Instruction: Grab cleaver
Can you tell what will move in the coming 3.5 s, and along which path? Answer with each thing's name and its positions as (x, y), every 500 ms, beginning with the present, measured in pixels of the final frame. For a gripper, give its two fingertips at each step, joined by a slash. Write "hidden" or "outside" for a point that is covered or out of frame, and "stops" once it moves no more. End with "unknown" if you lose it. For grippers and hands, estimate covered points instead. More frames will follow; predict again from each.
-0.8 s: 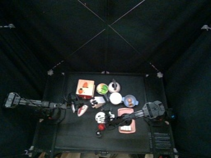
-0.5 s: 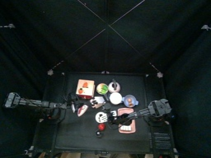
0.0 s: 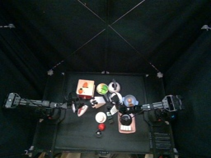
robot's left gripper: (85, 99)/(86, 105) (87, 96)/(89, 103) (88, 95)/(91, 101) (89, 95)/(91, 101) (91, 95)/(94, 101) (91, 95)/(94, 101) (93, 97)/(94, 100) (93, 98)/(94, 101)
robot's right gripper: (105, 107)/(110, 102) (105, 99)/(107, 95) (105, 96)/(105, 95) (101, 96)/(102, 95) (100, 96)/(100, 96) stops

